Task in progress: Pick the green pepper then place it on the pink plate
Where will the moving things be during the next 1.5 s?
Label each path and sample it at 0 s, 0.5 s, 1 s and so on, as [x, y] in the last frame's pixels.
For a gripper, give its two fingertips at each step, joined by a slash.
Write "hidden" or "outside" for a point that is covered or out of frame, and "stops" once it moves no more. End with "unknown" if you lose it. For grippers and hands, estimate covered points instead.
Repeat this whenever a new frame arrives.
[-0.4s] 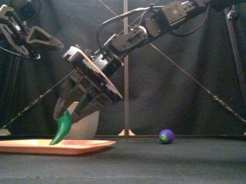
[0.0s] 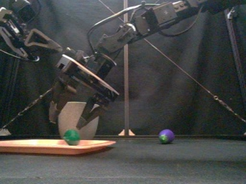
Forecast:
green pepper: [71, 138] [62, 139] stops
left gripper: [62, 49]/[61, 51] [57, 47]/[55, 49] [59, 47]/[58, 49] [62, 46]/[61, 49]
right gripper: [52, 123]/[78, 129] [55, 84]/[77, 94] [84, 62]/[96, 73] [113, 41]/[115, 52]

